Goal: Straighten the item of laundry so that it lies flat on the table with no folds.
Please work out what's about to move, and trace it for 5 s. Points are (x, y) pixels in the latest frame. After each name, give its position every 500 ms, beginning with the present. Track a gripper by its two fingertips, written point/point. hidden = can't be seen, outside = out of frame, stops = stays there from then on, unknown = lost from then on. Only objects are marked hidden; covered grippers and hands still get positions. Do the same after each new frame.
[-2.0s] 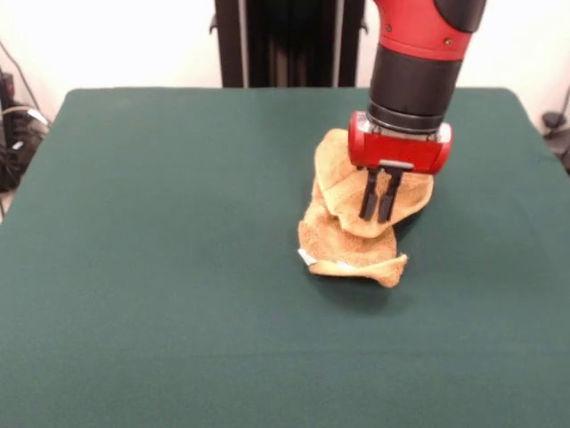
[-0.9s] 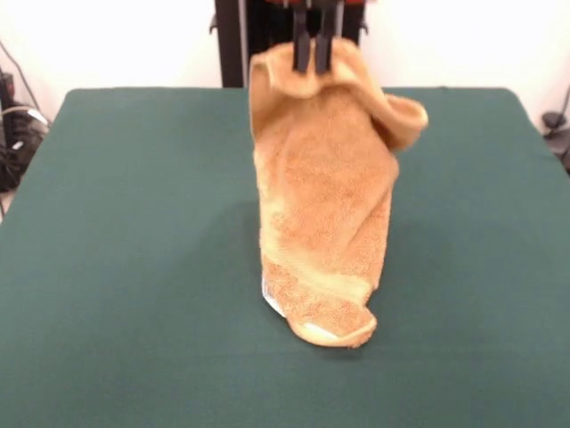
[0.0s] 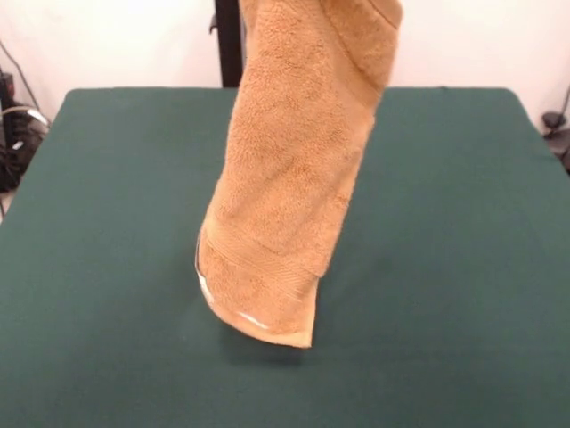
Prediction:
orange towel: (292, 153) (290, 252) stops
gripper: outside outside outside outside (322, 72)/(261, 66) (318, 167)/(266, 163) (311, 225)/(266, 223) (293, 245)/(252, 242) (297, 219)/(259, 217) (304, 183)/(267, 181) (312, 179)/(274, 177)

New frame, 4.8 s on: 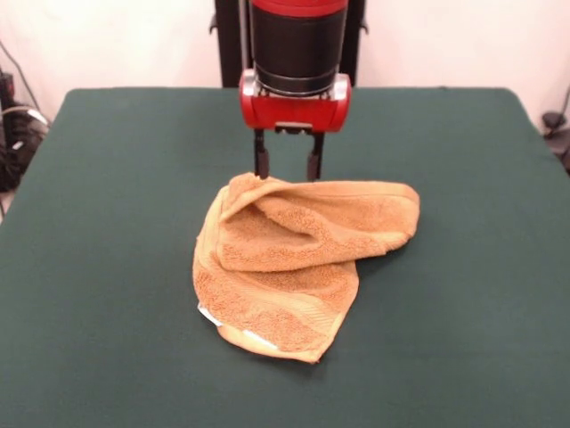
orange towel: (290, 257) (290, 257) (293, 259) (295, 260) (297, 258) (306, 245) stops
gripper: (307, 178)/(270, 175) (323, 189)/(287, 187) (339, 220)/(304, 218) (345, 240)/(312, 237) (355, 230)/(322, 225) (415, 164)/(382, 156) (451, 121)/(417, 113) (464, 117)/(429, 109) (477, 111)/(438, 104) (377, 118)/(339, 108) (238, 139)/(206, 126)

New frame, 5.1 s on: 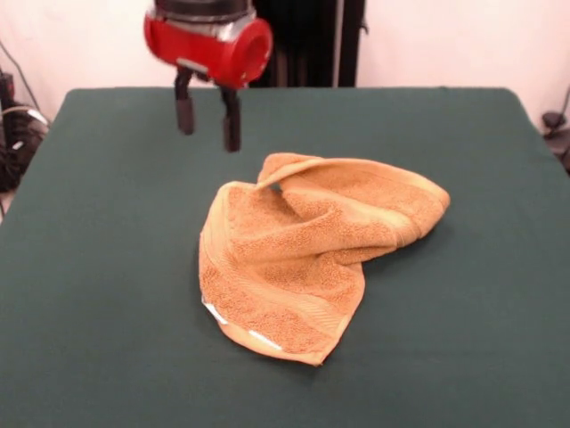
orange towel: (307, 245) (307, 245) (307, 245) (307, 245) (307, 245) (306, 246) (305, 246) (307, 245) (320, 242) (330, 239) (333, 237)
gripper: (228, 146)/(196, 132) (234, 187)/(203, 173) (276, 193)/(244, 181) (290, 185)/(258, 173) (284, 188)/(255, 176) (259, 215)/(233, 202) (259, 218)/(233, 205) (261, 216)/(235, 204) (285, 208)/(258, 196) (308, 196)/(282, 185) (315, 188)/(289, 176)

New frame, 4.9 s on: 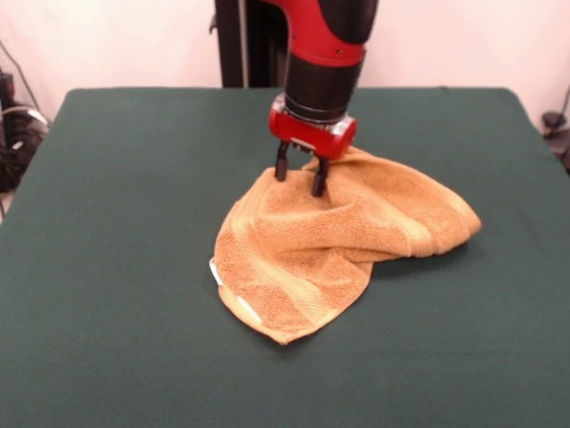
orange towel: (331, 237) (338, 237) (342, 237) stops
gripper: (311, 191)/(285, 179) (333, 174)/(308, 162) (365, 155)/(340, 143) (369, 150)/(346, 137) (389, 149)/(366, 137) (422, 138)/(398, 126) (442, 130)/(421, 118) (409, 141)/(389, 128) (365, 161)/(344, 148) (327, 177)/(306, 163) (299, 203)/(277, 189)

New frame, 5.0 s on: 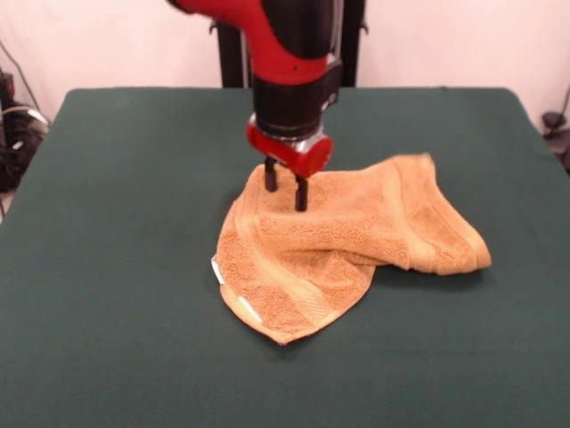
orange towel: (344, 239) (342, 240) (338, 239) (337, 238) (303, 224) (233, 202) (161, 188) stops
gripper: (295, 208)/(273, 194) (293, 209)/(271, 195) (289, 208)/(268, 196) (276, 202)/(274, 201) (257, 187)/(255, 186) (154, 122)/(153, 121) (116, 98)/(102, 85) (120, 102)/(101, 86) (151, 115)/(129, 100) (195, 134)/(171, 119) (213, 167)/(190, 153)

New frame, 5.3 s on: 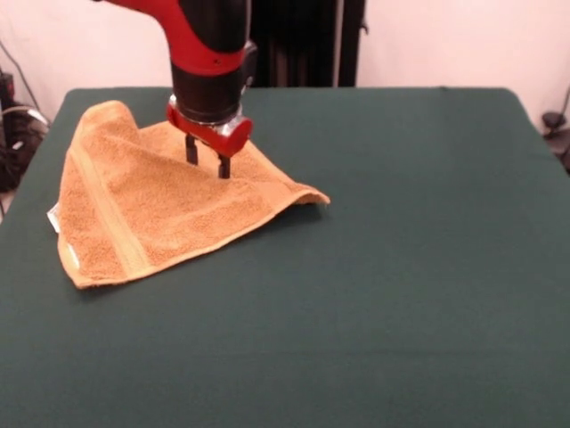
gripper: (220, 180)/(198, 166) (219, 180)/(197, 166) (219, 180)/(197, 167) (213, 182)/(189, 168) (183, 215)/(153, 200) (155, 299)/(126, 282) (164, 339)/(136, 322) (158, 334)/(129, 317) (101, 271)/(68, 254) (15, 246)/outside (42, 238)/(16, 221)

